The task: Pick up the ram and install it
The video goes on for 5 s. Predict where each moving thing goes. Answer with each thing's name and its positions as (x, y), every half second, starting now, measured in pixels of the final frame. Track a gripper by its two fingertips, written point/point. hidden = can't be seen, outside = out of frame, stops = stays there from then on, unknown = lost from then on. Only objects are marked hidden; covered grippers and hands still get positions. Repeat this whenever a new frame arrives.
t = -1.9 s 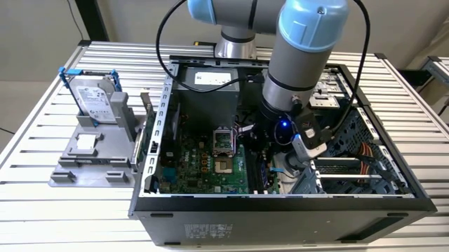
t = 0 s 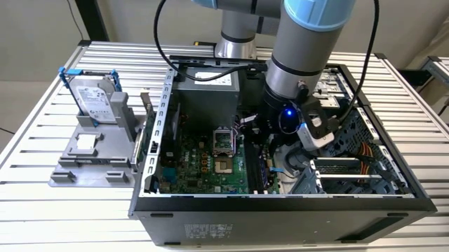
gripper: (286, 150)/(246, 149) (265, 153)/(265, 153) stops

